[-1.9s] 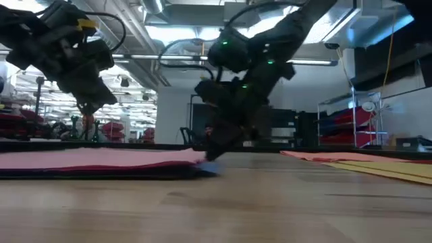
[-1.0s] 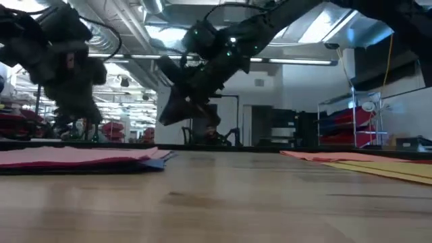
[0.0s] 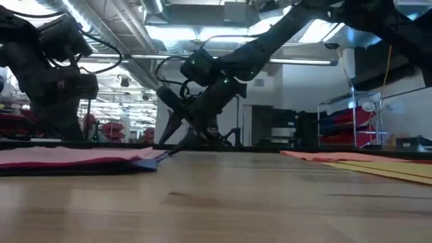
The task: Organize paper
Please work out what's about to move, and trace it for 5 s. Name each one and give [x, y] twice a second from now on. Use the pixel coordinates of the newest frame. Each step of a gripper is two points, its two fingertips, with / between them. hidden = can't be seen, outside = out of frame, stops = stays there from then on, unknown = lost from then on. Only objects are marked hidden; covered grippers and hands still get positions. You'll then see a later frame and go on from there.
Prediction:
left gripper: [45, 138]/[80, 146] [42, 139]/[78, 149] [40, 140]/[76, 153] [40, 140]/[78, 154] stops
right gripper: [159, 144]/[166, 155] [157, 144]/[163, 155] [155, 143]/[161, 155] [150, 137]/[157, 148] [144, 137]/[152, 147] [146, 140]/[155, 150] [154, 145]/[163, 153] [154, 145]/[163, 152] [151, 146]/[162, 152] [149, 145]/[160, 151] [143, 129]/[155, 137]

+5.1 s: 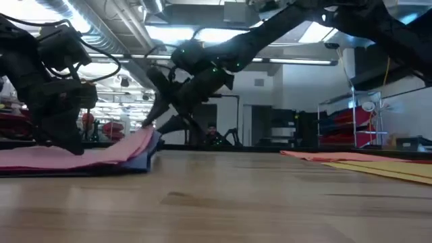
pink paper sheets: [76, 155] [72, 156] [69, 156] [69, 156] [69, 156] [69, 156] [71, 155] [77, 154] [110, 151] [177, 145] [244, 144]
left gripper: [45, 144]/[80, 155] [45, 145]/[80, 155] [46, 145]/[80, 155] [47, 145]/[80, 155] [47, 145]/[80, 155] [47, 145]/[80, 155] [47, 145]/[81, 155] [63, 131]/[102, 132] [88, 100]/[134, 85] [88, 84]/[135, 65] [73, 99]/[121, 95]
right gripper: [142, 126]/[155, 134] [140, 121]/[153, 128] [138, 116]/[152, 122] [152, 136]/[155, 138] [152, 136]/[164, 144] [150, 139]/[162, 151] [144, 141]/[154, 146] [142, 136]/[147, 136] [156, 126]/[160, 126] [196, 118]/[199, 118] [235, 122]/[238, 122]

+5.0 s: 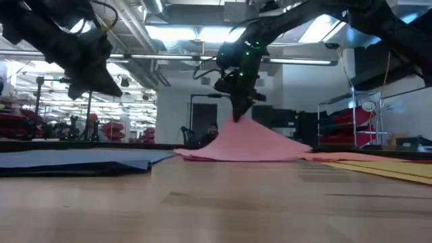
pink paper sheets: [244, 144] [259, 148] [261, 150] [257, 152] [254, 153] [254, 152] [253, 152] [250, 154] stops
left gripper: [73, 99]/[121, 95] [72, 108]/[120, 113] [79, 113]/[128, 118] [80, 115]/[129, 121] [81, 115]/[130, 121] [86, 113]/[134, 117] [89, 112]/[137, 114] [90, 113]/[135, 117] [91, 114]/[134, 116] [91, 115]/[133, 116] [88, 117]/[130, 119]
right gripper: [235, 122]/[238, 122] [249, 132]/[251, 132] [255, 137]/[257, 137] [259, 143]/[261, 143] [260, 146]/[264, 146] [256, 142]/[265, 141] [251, 138]/[261, 136] [237, 131]/[242, 130] [228, 133]/[231, 133] [224, 141]/[227, 142] [221, 152]/[225, 153]

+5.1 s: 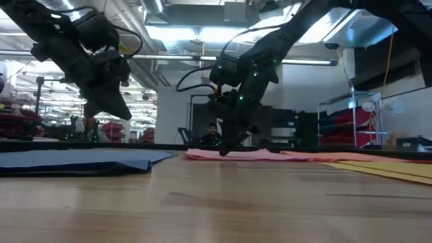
left gripper: [88, 117]/[129, 119] [88, 117]/[129, 119] [89, 117]/[129, 119] [97, 113]/[139, 107] [96, 113]/[138, 105] [87, 116]/[128, 115] [77, 119]/[118, 126] [77, 120]/[116, 130] stops
right gripper: [221, 155]/[224, 155] [221, 155]/[224, 155] [222, 148]/[225, 149] [214, 123]/[218, 124] [194, 105]/[199, 108] [170, 99]/[176, 104] [147, 93]/[153, 100] [107, 118]/[113, 126] [84, 148]/[91, 154] [79, 156]/[87, 163] [77, 162]/[85, 170]

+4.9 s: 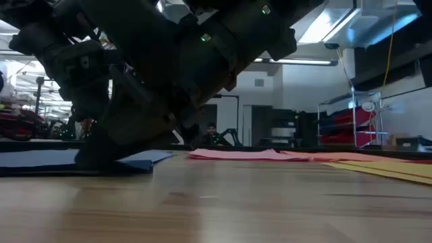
blue paper sheet: [78, 159] [78, 159] [78, 159] [83, 158] [88, 157] [88, 156] [79, 157] [71, 158] [67, 159] [65, 159] [63, 158]
stack of blue and black papers: [76, 165] [76, 165] [76, 165] [81, 163] [87, 162] [87, 162] [79, 163] [71, 164] [68, 165] stops
left gripper: [78, 121]/[115, 130] [78, 121]/[115, 130] [73, 137]/[96, 150] [76, 137]/[105, 152] [79, 138]/[114, 154] [72, 135]/[111, 150] [50, 127]/[93, 136] [28, 120]/[74, 123] [25, 118]/[72, 121] [26, 118]/[73, 121] [23, 118]/[70, 120]
right gripper: [76, 161]/[84, 168] [85, 169]/[92, 175] [84, 169]/[91, 175] [86, 145]/[93, 153] [87, 122]/[94, 130] [93, 111]/[101, 120] [105, 119]/[117, 130] [117, 127]/[132, 140] [114, 140]/[125, 152] [107, 154]/[113, 165] [107, 155]/[110, 163]

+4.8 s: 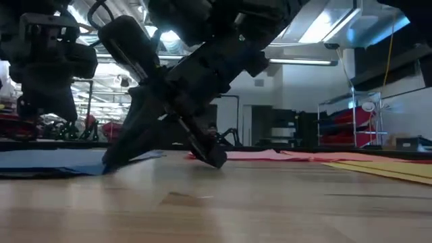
blue paper sheet: [63, 159] [62, 156] [90, 162] [149, 188] [176, 202] [179, 204] [180, 204] [186, 204] [213, 205] [228, 205] [229, 205]
left gripper: [27, 118]/[74, 122] [17, 117]/[63, 118] [20, 110]/[58, 106] [26, 105]/[59, 98] [26, 105]/[61, 98] [29, 105]/[63, 97] [26, 107]/[66, 96] [24, 109]/[69, 95] [20, 111]/[67, 99] [19, 110]/[65, 98] [13, 109]/[56, 97]
right gripper: [103, 163]/[105, 172] [113, 144]/[117, 149] [181, 147]/[187, 149] [340, 146]/[354, 148] outside [280, 118]/[292, 122] [248, 147]/[257, 149] [228, 170]/[235, 171] [253, 169]/[260, 170] [252, 157]/[259, 159] [184, 99]/[192, 105]

